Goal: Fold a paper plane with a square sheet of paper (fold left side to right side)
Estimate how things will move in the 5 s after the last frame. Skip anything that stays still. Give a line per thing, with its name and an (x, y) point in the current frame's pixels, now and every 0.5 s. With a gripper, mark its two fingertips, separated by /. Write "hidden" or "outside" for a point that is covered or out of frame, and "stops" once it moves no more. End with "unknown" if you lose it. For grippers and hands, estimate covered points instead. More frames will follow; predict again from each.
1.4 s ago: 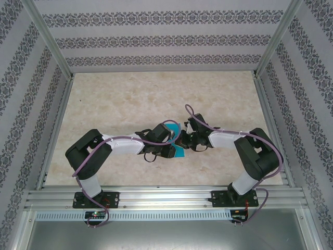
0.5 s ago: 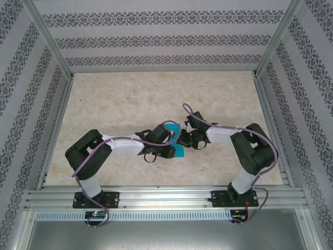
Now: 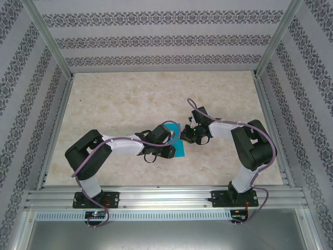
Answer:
robot's left gripper: (168, 153)/(173, 154) (168, 153)/(173, 154) (168, 153)/(173, 154) (168, 155)/(172, 156) (167, 161)/(172, 163) (162, 160)/(167, 161) (168, 158)/(172, 159) stops
robot's right gripper: (181, 139)/(182, 139) (185, 133)/(186, 133) (176, 140)/(177, 140) (175, 142)/(176, 142) (175, 143)/(176, 143) (175, 143)/(176, 143) (175, 142)/(176, 142) (176, 138)/(176, 139) (173, 150)/(173, 150) (171, 151)/(172, 152) (172, 148)/(173, 149)

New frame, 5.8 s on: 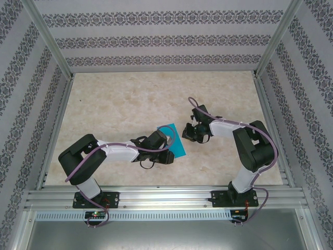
blue paper sheet: (171, 142) (171, 142) (171, 142) (171, 142) (171, 141) (171, 141) (171, 139) (172, 133) (175, 119) (173, 116) (172, 113)
robot's left gripper: (168, 159)/(172, 160) (161, 146)/(169, 147) (165, 144)/(173, 143) (167, 145)/(168, 145) (165, 145)/(165, 145) (163, 145)/(163, 145) (160, 144)/(163, 144) (147, 141)/(161, 138) (156, 132)/(163, 128) (167, 128)/(169, 126) (170, 127)/(170, 127)
robot's right gripper: (183, 137)/(184, 138) (189, 136)/(195, 138) (188, 136)/(200, 141) (183, 138)/(192, 143) (175, 138)/(183, 142) (169, 138)/(175, 141) (168, 139)/(169, 140) (173, 130)/(173, 130) (175, 117)/(175, 117) (170, 113)/(170, 113) (173, 113)/(173, 114)

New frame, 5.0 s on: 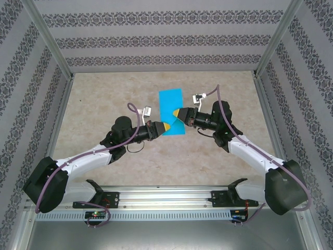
blue paper sheet: (172, 113) (168, 121) (163, 133) (166, 142) (165, 143) stops
robot's left gripper: (169, 127)/(170, 127) (162, 132)/(162, 132) (156, 144)/(156, 145) (167, 150)/(175, 155) (147, 139)/(160, 139) (142, 143)/(154, 139) (145, 143)/(157, 139) (149, 144)/(159, 140) (150, 145)/(159, 142) (151, 145)/(158, 142) (154, 143)/(160, 141)
robot's right gripper: (173, 113)/(173, 114) (197, 117)/(204, 122) (223, 127)/(230, 134) (222, 131)/(229, 137) (190, 135)/(197, 139) (171, 126)/(177, 129) (170, 128)/(177, 131) (170, 128)/(175, 130) stops

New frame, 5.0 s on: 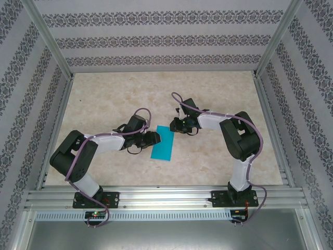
robot's left gripper: (154, 143)/(160, 141) (153, 141)/(160, 139) (153, 142)/(161, 140) (155, 144)/(162, 142) (152, 146)/(161, 144) (148, 146)/(158, 144) (148, 146)/(158, 144) (150, 147)/(159, 145) (154, 150)/(162, 148) (156, 150)/(163, 148) (158, 150)/(164, 148)
robot's right gripper: (170, 130)/(173, 131) (170, 130)/(173, 131) (170, 130)/(173, 131) (170, 130)/(173, 130) (169, 129)/(172, 130) (170, 128)/(174, 128) (168, 141)/(171, 141) stops

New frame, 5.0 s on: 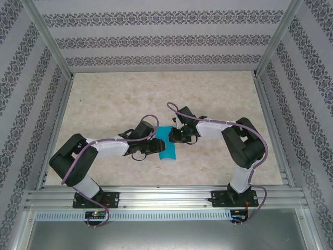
robot's left gripper: (158, 150)/(164, 148) (157, 149)/(165, 147) (160, 146)/(167, 144) (159, 145)/(167, 143) (160, 141)/(167, 140) (161, 142)/(166, 140) (158, 140)/(163, 139) (160, 140)/(160, 140) stops
robot's right gripper: (170, 141)/(172, 141) (170, 141)/(172, 141) (170, 141)/(173, 141) (170, 141)/(172, 141) (170, 141)/(172, 141) (170, 141)/(172, 141) (170, 141)/(172, 141) (169, 140)/(173, 140) (172, 145)/(179, 143) (160, 164)/(168, 155) (158, 164)/(165, 154)

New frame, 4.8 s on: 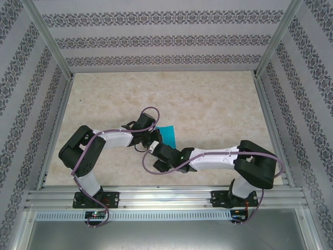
robot's left gripper: (160, 141)/(161, 141) (160, 141)/(161, 141) (160, 141)/(161, 141) (153, 139)/(160, 137) (156, 131)/(159, 130) (166, 131)/(168, 130) (166, 134)/(167, 133) stops
robot's right gripper: (157, 164)/(165, 154) (160, 160)/(164, 156) (161, 158)/(161, 158) (159, 159)/(159, 159) (160, 160)/(160, 160) (162, 158)/(162, 158) (162, 156)/(162, 156) (167, 151)/(167, 151) (169, 150)/(169, 150) stops

